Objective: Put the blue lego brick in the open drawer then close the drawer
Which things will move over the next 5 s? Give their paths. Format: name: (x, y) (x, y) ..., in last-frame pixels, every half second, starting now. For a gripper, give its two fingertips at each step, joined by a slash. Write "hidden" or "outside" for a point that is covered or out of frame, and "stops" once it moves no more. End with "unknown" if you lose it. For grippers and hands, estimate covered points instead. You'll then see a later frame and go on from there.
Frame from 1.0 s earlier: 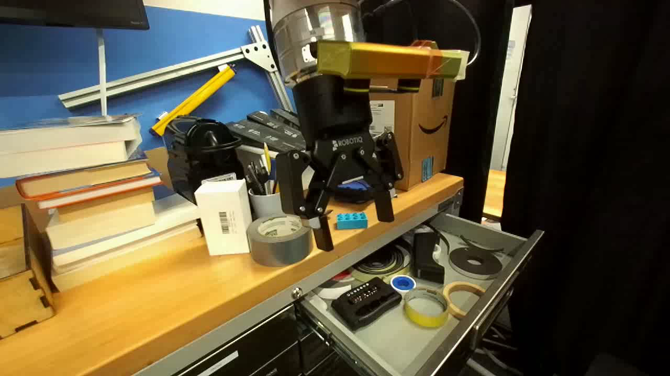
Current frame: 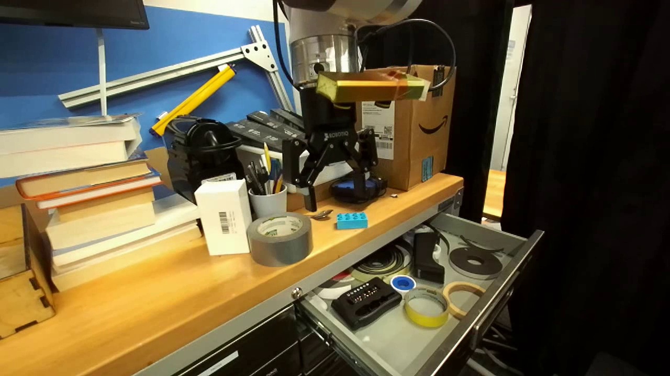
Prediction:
blue lego brick: (352, 220) (352, 220) (354, 217) (356, 212) (359, 211) (365, 215) (398, 241) (441, 304) (438, 308) (434, 312) (415, 301)
grey metal drawer with black front: (421, 295) (421, 295) (421, 295) (421, 295) (421, 295) (421, 295) (421, 295) (421, 295) (422, 296) (424, 297) (404, 290)
gripper: (360, 195)/(315, 210) (359, 196)/(319, 204) (365, 208)/(328, 214) (365, 213)/(328, 218) (370, 222)/(337, 226) (368, 227)/(356, 228) (402, 239)/(389, 241) (449, 264)/(416, 267) (521, 274)/(469, 280) (564, 323)/(509, 336) (543, 318)/(491, 330)

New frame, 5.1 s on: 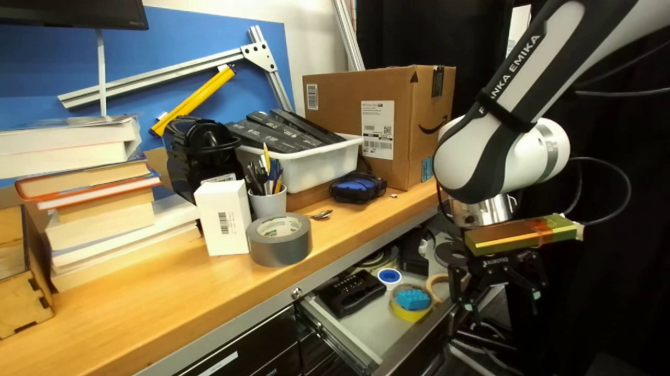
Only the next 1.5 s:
blue lego brick: (412, 299) (367, 272) hidden hidden
grey metal drawer with black front: (401, 288) (358, 269) (340, 259) (339, 259)
gripper: (532, 314)/(481, 324) (446, 290)/(405, 293) (420, 269)/(381, 269) (416, 253)/(372, 251)

